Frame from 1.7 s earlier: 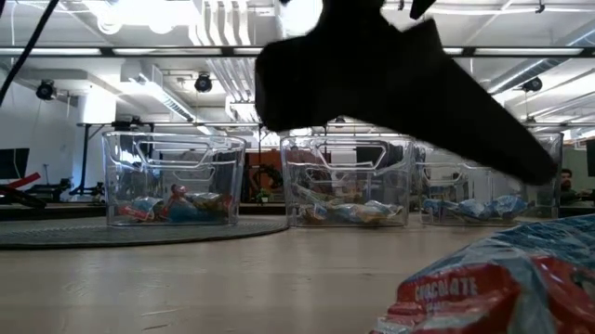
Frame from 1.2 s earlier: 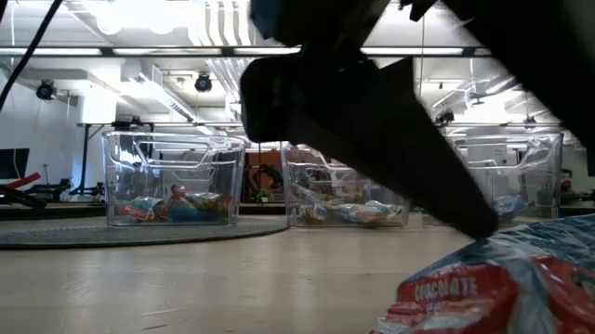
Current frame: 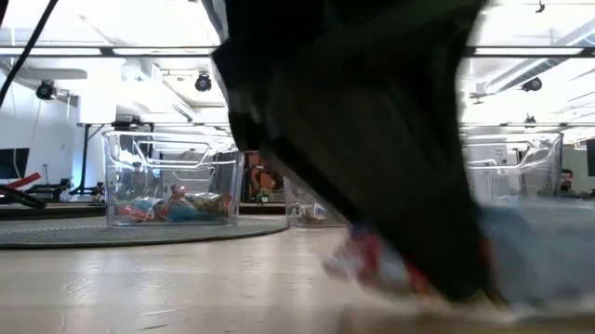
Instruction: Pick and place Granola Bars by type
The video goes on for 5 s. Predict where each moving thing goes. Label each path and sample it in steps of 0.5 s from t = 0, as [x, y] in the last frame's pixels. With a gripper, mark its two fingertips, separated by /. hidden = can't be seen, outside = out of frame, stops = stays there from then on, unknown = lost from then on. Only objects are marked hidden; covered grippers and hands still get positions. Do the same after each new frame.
blue and red chocolate granola bar: [479, 255] hidden [195, 84] [193, 171] [192, 186] stops
robot's left gripper: [483, 276]/[498, 277] outside [198, 93]/[202, 91] [177, 160]/[187, 153] [211, 96]/[226, 80] outside outside outside [189, 17]/outside [178, 71]/[171, 49] [177, 101]/[173, 81]
robot's right gripper: [422, 11]/[410, 22] [402, 2]/[409, 8] outside/[413, 2] outside/[406, 8] outside/[408, 9] [411, 3]/[408, 17] outside/[433, 6] [457, 16]/[458, 37] outside/[467, 18] [486, 20]/[469, 55] [478, 71]/[465, 102]

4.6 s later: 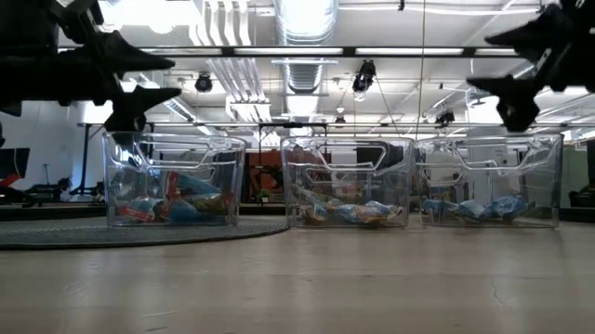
robot's left gripper: [178, 81]/[172, 60] [177, 103]/[173, 83] [163, 72]/[157, 51] [154, 52]/[147, 32] [155, 57]/[149, 37] [157, 62]/[152, 42] stops
robot's right gripper: [483, 42]/[467, 76] [478, 72]/[465, 102] [481, 43]/[466, 76] [481, 43]/[466, 76] [481, 43]/[466, 76] [481, 43]/[466, 76] [486, 39]/[469, 73] [479, 44]/[465, 77] stops

